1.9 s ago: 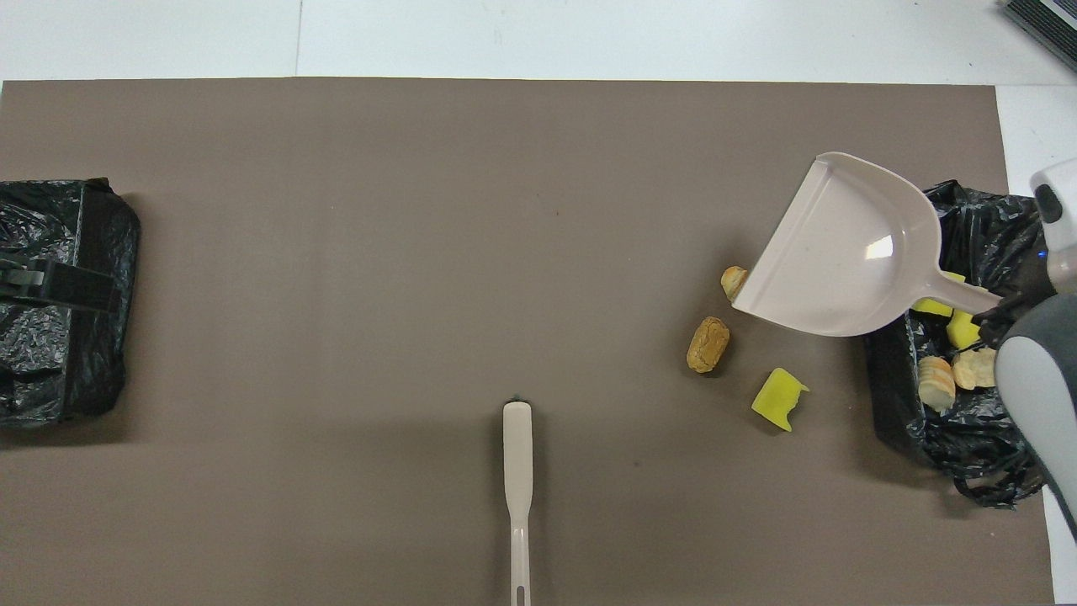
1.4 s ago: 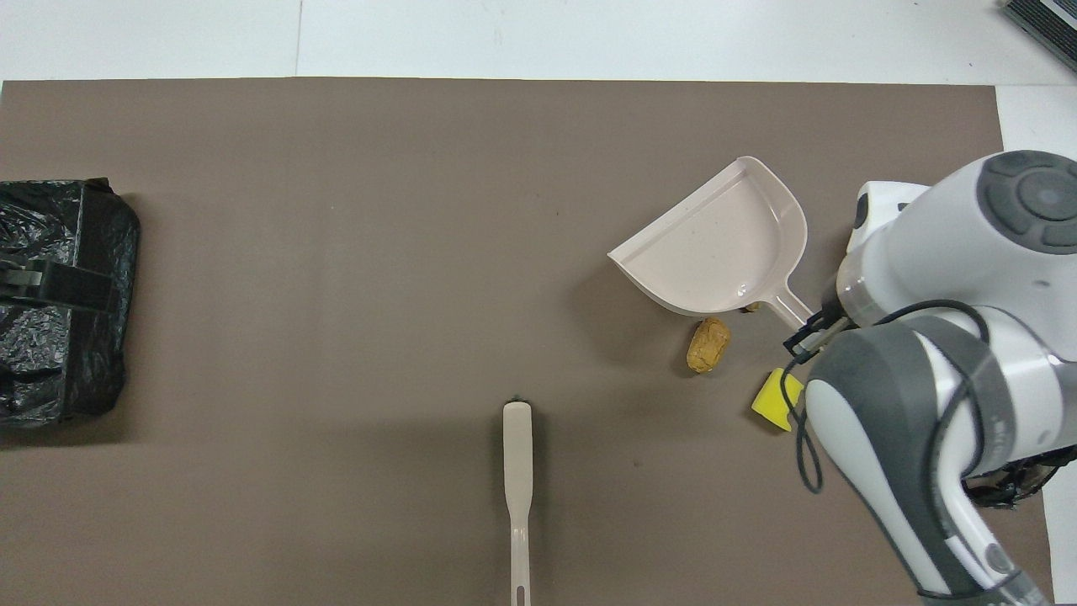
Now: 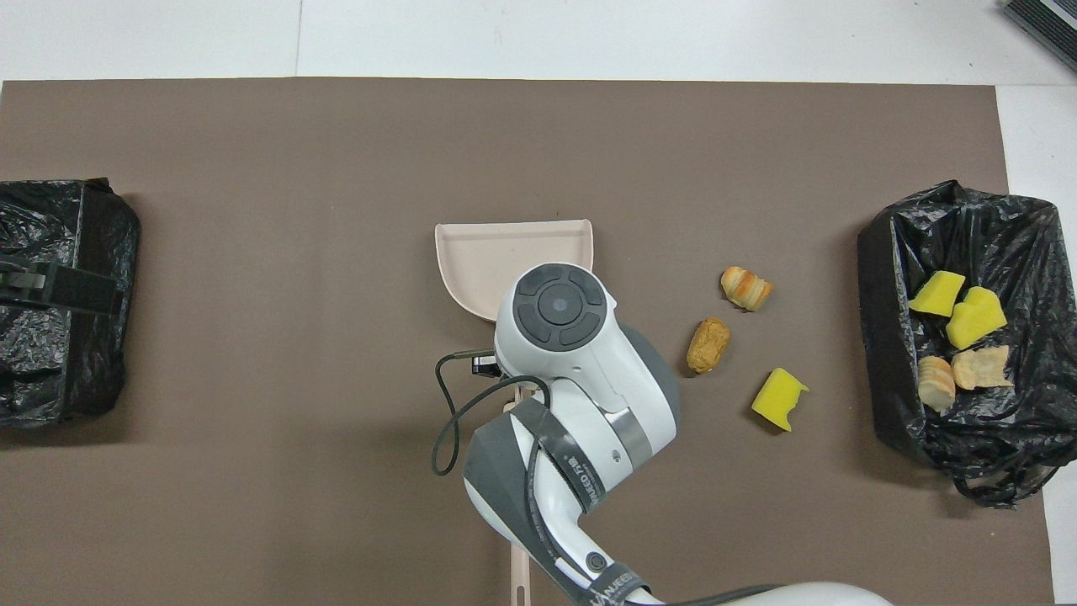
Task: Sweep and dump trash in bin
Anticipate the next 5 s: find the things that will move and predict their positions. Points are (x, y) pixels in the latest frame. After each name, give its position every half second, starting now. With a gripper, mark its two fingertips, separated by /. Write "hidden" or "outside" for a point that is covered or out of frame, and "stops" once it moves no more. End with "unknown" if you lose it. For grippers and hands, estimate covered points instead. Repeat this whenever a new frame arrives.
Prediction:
beige dustpan: (515, 283) (516, 276) (517, 268) (517, 268) (517, 268) (517, 268) (517, 268) (517, 256) (513, 262) (510, 280) (523, 316)
beige hand brush: (518, 505) (518, 505) (518, 505) (518, 505) (518, 505) (518, 505) (518, 505) (532, 506) (565, 493) (611, 468) (702, 413)
robot's left gripper: (109, 301)/(5, 290) (110, 302)/(6, 291) (134, 304)/(31, 290) (265, 303)/(176, 282) (462, 312)/(389, 304) (536, 349)/(471, 344) (540, 353)/(484, 349) (523, 347)/(502, 346) (469, 326)/(449, 316) (432, 342)/(420, 323) (434, 361)/(425, 340)
robot's right gripper: (536, 368)/(513, 369) (532, 360)/(510, 361) (535, 349)/(501, 349) (548, 430)/(478, 432) (550, 530)/(482, 533) (555, 581)/(489, 577) (570, 564)/(506, 554) (548, 552)/(514, 547) (534, 545)/(516, 542) (618, 516)/(599, 513) (714, 448)/(694, 447)

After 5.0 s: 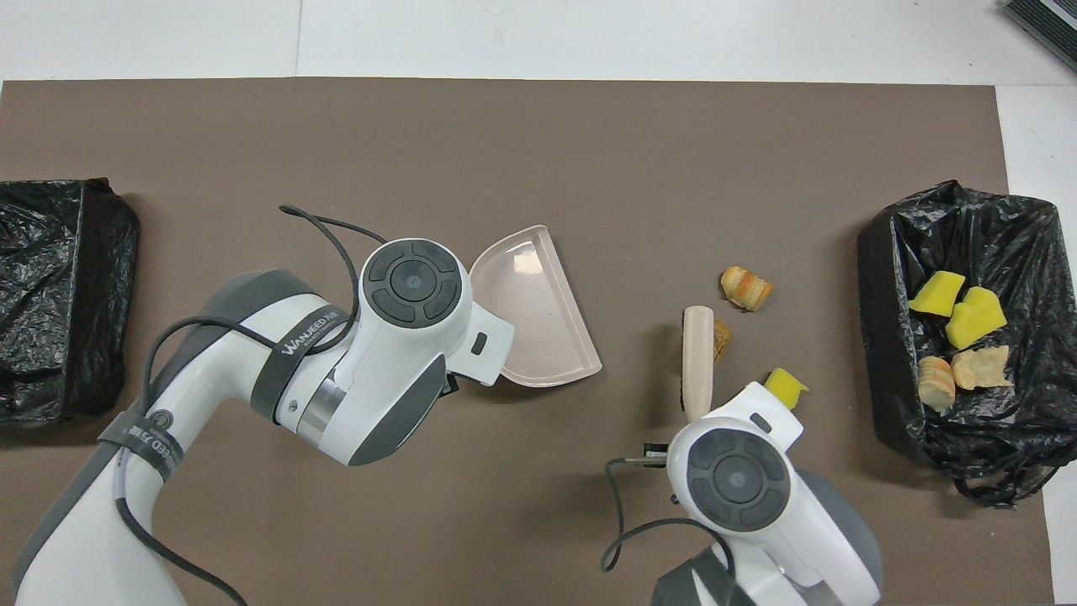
beige dustpan: (522, 313) (540, 351) (553, 373) (554, 374) (552, 372) (552, 372) (552, 372) (552, 371) (552, 361) (552, 353) (555, 366)
beige hand brush: (697, 414) (753, 399) (812, 454) (818, 472) (751, 436) (681, 413) (643, 414) (636, 412) (739, 352) (797, 311) (737, 322)
brown bread roll: (708, 345) (708, 345) (708, 345) (708, 345) (696, 342) (629, 325) (596, 316) (579, 310) (578, 300) (580, 293) (586, 306)
striped croissant piece: (745, 288) (745, 288) (745, 288) (745, 288) (745, 288) (745, 288) (745, 288) (745, 288) (745, 288) (743, 288) (710, 291)
yellow sponge piece: (777, 399) (777, 399) (777, 399) (792, 402) (726, 365) (650, 346) (588, 357) (539, 374) (541, 367) (542, 362) (545, 378)
robot's left gripper: (433, 359)/(424, 338) (447, 394)/(440, 373) (461, 413)/(455, 391) (461, 412)/(456, 390) (458, 412)/(453, 390) (457, 413)/(451, 391) (456, 413)/(451, 392) (457, 413)/(451, 391) (466, 407)/(457, 387) (469, 412)/(459, 393) (466, 419)/(458, 398)
robot's right gripper: (706, 453)/(686, 452) (764, 436)/(744, 436) (821, 492)/(800, 490) (827, 515)/(807, 511) (758, 474)/(739, 471) (689, 441)/(670, 439) (639, 459)/(622, 463) (674, 461)/(656, 469) (794, 385)/(774, 391) (825, 346)/(807, 350) (750, 356)/(732, 358)

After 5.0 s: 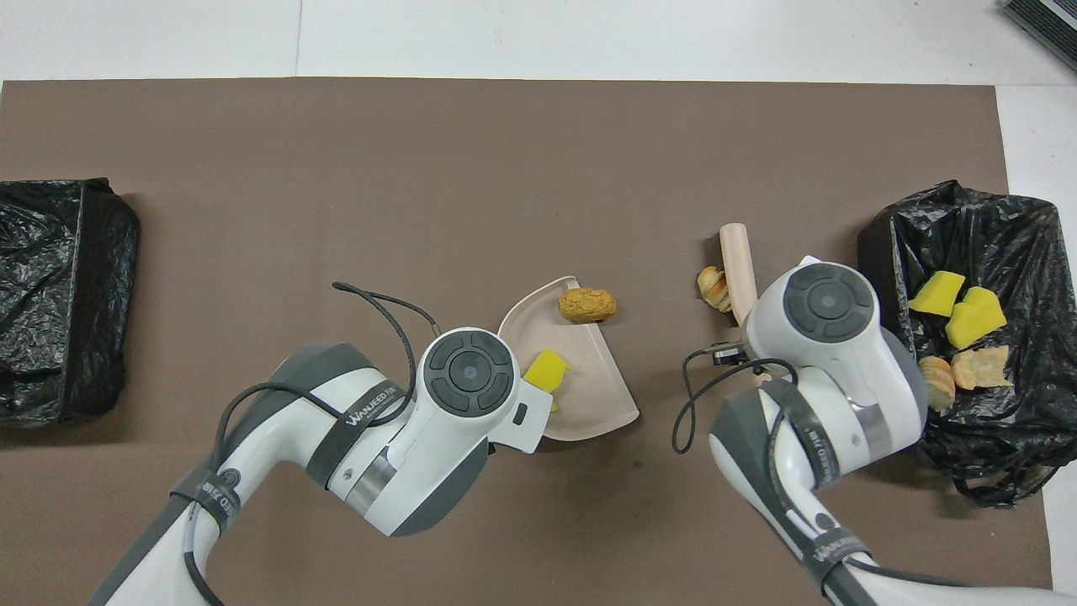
beige dustpan: (555, 365) (554, 374) (549, 377) (543, 390) (522, 387) (419, 348) (276, 300) (92, 284) (0, 286) hidden hidden
beige hand brush: (745, 320) (645, 351) (593, 376) (608, 388) (651, 374) (621, 391) (564, 428) (514, 479) (500, 496) (506, 502) (512, 507)
brown bread roll: (587, 305) (572, 321) (525, 362) (522, 377) (501, 370) (394, 331) (249, 284) hidden hidden hidden (8, 318)
striped croissant piece: (719, 288) (616, 322) (554, 352) (561, 370) (549, 365) (450, 327) (311, 280) (120, 267) (19, 273) hidden (52, 291)
yellow sponge piece: (545, 377) (547, 385) (553, 400) (544, 417) (520, 413) (413, 378) (270, 335) (91, 325) (0, 330) hidden (12, 367)
robot's left gripper: (466, 418)/(458, 398) (463, 421)/(456, 400) (459, 420)/(453, 398) (451, 417)/(449, 395) (430, 403)/(429, 381) (346, 366)/(347, 342) (135, 321)/(134, 295) outside outside outside outside
robot's right gripper: (760, 353)/(742, 356) (667, 389)/(650, 393) (616, 415)/(601, 423) (640, 438)/(624, 447) (683, 423)/(666, 430) (674, 418)/(656, 422) (580, 480)/(561, 483) (514, 533)/(494, 535) (513, 540)/(495, 542) (530, 536)/(486, 540) (560, 493)/(492, 500)

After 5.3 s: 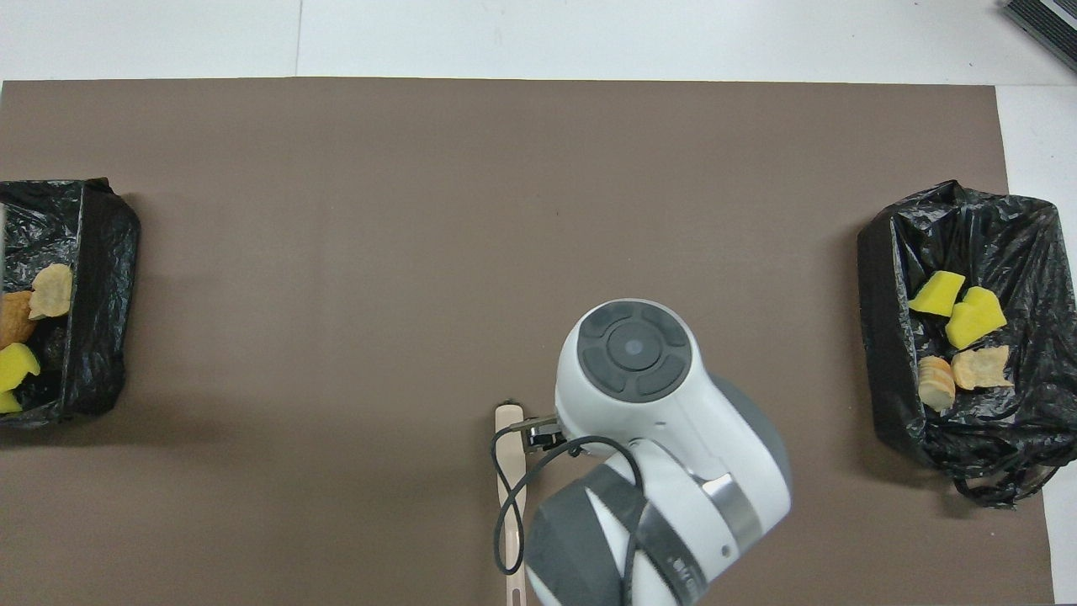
beige dustpan: (0, 295) (165, 272) (389, 265) (500, 272) (511, 265) stops
robot's left gripper: outside (42, 321)/(34, 297) (332, 352)/(312, 339) (494, 361)/(472, 358) (525, 344)/(504, 345) (532, 326)/(476, 326) (389, 310)/(318, 310) (239, 335)/(156, 328) (122, 334)/(21, 319) (107, 306)/(7, 294) (96, 306)/outside
robot's right gripper: (624, 429)/(552, 442) (719, 353)/(648, 375) (790, 309)/(722, 337) (864, 308)/(791, 332) (972, 277)/(891, 293) (1058, 270)/(968, 275) outside/(988, 282) outside/(984, 262) (1057, 260)/(961, 252) (1028, 262)/(933, 257) (1014, 263)/(919, 260)

